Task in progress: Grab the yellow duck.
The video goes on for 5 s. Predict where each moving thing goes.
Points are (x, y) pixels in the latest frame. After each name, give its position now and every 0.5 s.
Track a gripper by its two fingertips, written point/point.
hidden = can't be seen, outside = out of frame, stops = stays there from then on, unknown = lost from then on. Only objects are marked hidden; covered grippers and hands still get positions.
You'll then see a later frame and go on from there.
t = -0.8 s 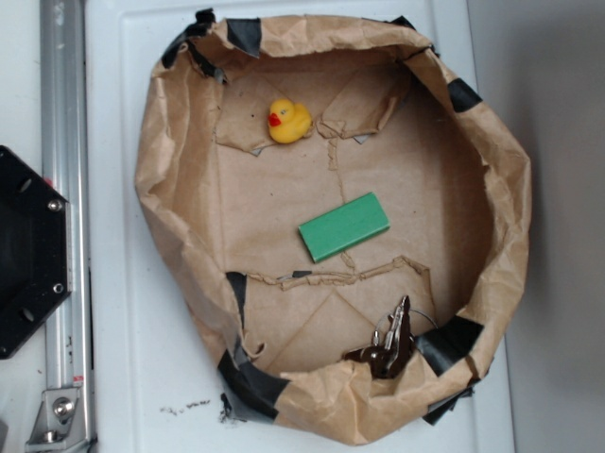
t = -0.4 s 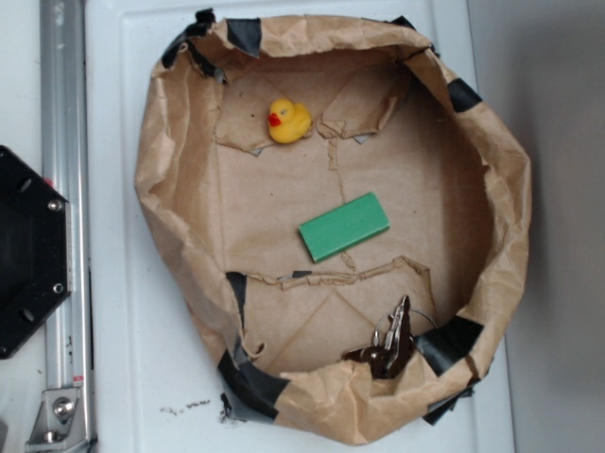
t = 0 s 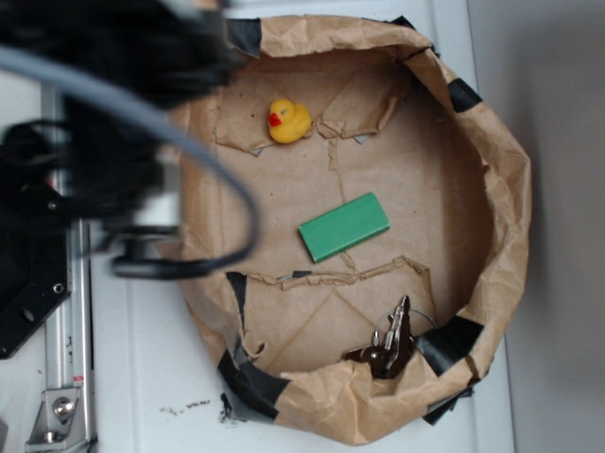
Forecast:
robot's right gripper: (176, 64)/(174, 204) (360, 67)/(317, 168) (365, 104)/(305, 183) (361, 103)/(301, 179) (361, 103)/(301, 179) (341, 124)/(277, 187) (331, 91)/(266, 152) (328, 97)/(263, 156) (314, 129)/(246, 182) (312, 140)/(242, 191) (312, 141)/(245, 187)

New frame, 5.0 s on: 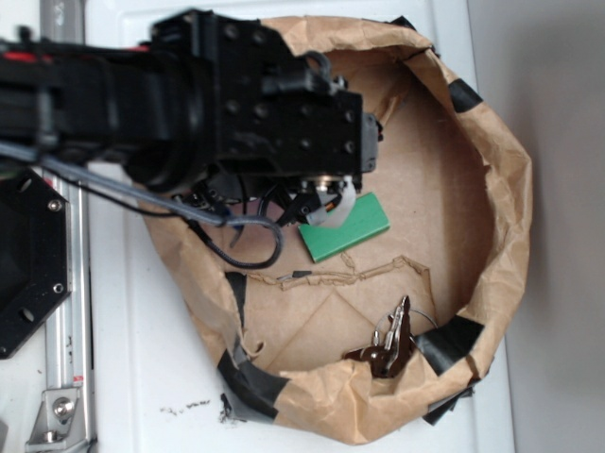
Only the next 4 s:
robot's right gripper: (312, 141)/(245, 187) (312, 99)/(252, 149) (312, 87)/(250, 140) (311, 57)/(248, 116) (316, 60)/(256, 118) (321, 71)/(264, 124) (309, 85)/(276, 117) (305, 87)/(275, 115) (307, 102)/(276, 133)

